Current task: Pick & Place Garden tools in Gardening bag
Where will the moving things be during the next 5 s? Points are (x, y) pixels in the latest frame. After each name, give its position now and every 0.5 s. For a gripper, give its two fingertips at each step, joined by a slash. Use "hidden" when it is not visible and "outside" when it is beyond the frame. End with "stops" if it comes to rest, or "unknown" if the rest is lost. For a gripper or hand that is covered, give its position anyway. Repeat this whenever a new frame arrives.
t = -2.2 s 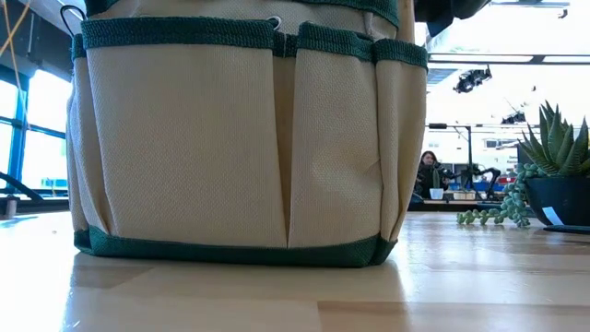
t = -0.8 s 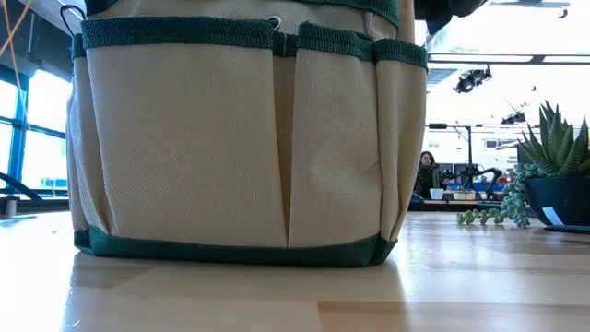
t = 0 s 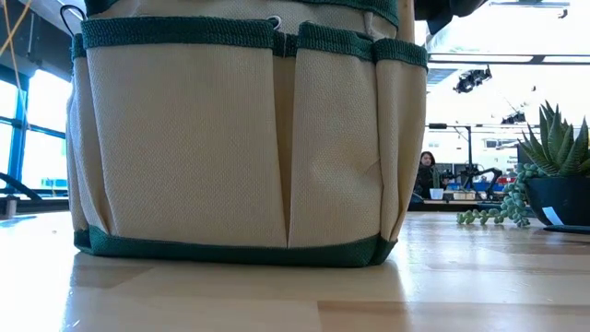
robot's right gripper: outside outside outside/(298, 5) outside/(295, 14) outside outside outside outside outside/(319, 8) outside/(320, 15) outside/(320, 15)

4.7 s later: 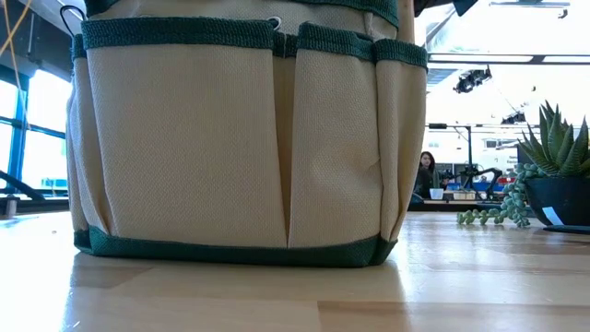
beige and green gardening bag: (247, 125) (247, 125) (247, 125) (244, 125) (242, 125) (242, 125) (241, 125) (239, 125) (222, 122) (227, 124) (233, 124)
robot's left gripper: outside outside outside outside outside outside outside outside outside (175, 1)/outside (192, 5)/outside
robot's right gripper: outside/(320, 15) outside/(320, 15) outside/(320, 16) outside/(320, 16) outside/(321, 18) (325, 11)/(320, 29) stops

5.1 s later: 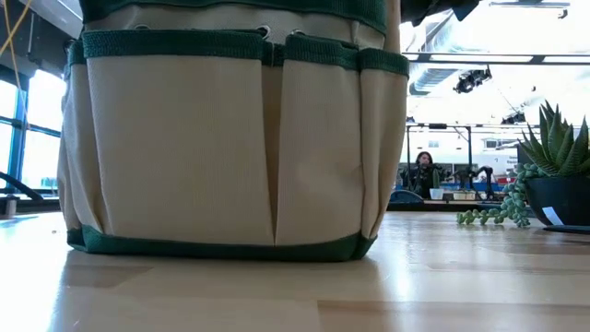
beige and green gardening bag: (234, 125) (242, 125) (258, 125) (263, 125) (253, 125) (242, 125) (242, 125) (262, 125) stops
robot's left gripper: (192, 6)/outside outside (216, 4)/outside (228, 19)/(226, 13) (211, 16)/(210, 8) (200, 16)/(199, 5) (208, 19)/(205, 3) outside (211, 24)/(202, 4) (212, 34)/(204, 15) (226, 65)/(211, 31)
robot's right gripper: (327, 15)/(322, 33) (327, 16)/(322, 34) (328, 19)/(323, 37) (328, 19)/(323, 37) (330, 21)/(324, 39) (330, 22)/(324, 39) (330, 22)/(325, 39) (331, 24)/(325, 41) stops

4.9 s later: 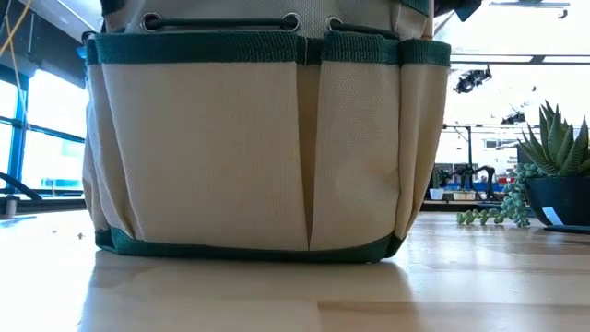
beige and green gardening bag: (265, 123) (262, 121) (263, 122) (265, 124) (269, 124) (272, 124) (266, 124) (254, 125) stops
robot's left gripper: (221, 57)/(209, 28) (223, 81)/(202, 34) (231, 83)/(213, 39) (230, 70)/(209, 17) (257, 13)/outside (255, 44)/outside (245, 84)/(234, 48) (243, 68)/(231, 23) (238, 43)/(226, 15) (238, 37)/(232, 29) (227, 80)/(224, 74)
robot's right gripper: (330, 28)/(326, 45) (330, 29)/(326, 45) (331, 29)/(326, 45) (330, 27)/(325, 43) (329, 30)/(325, 46) (330, 32)/(326, 47) (331, 33)/(327, 49) (331, 33)/(327, 48) (331, 29)/(326, 45) (361, 72)/(354, 84) (383, 103)/(379, 112)

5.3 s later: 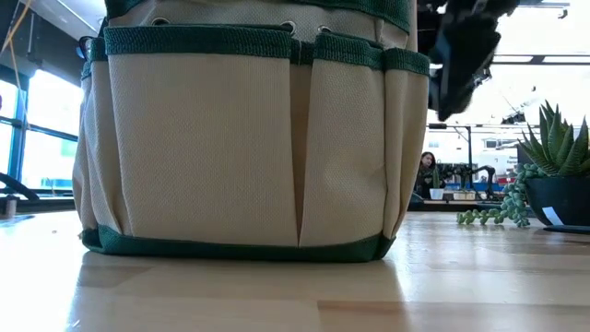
dark metal garden trowel: (577, 230) (577, 230) (577, 230) (577, 230) (576, 224) (580, 225) (582, 229) (582, 231) (582, 231) (581, 221) (575, 166)
robot's left gripper: (249, 79)/(246, 72) (243, 80)/(239, 70) (182, 65)/(185, 49) outside outside outside outside outside outside outside outside
robot's right gripper: (443, 100)/(436, 119) (565, 71)/(553, 102) outside/(575, 108) outside outside outside outside outside outside outside outside

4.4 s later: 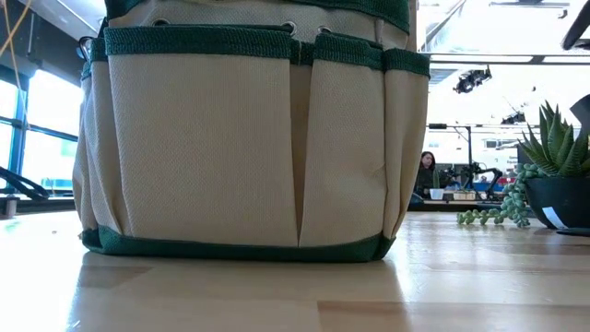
dark metal garden trowel: (582, 231) (576, 177) (571, 123) (567, 79) hidden hidden hidden hidden hidden hidden hidden

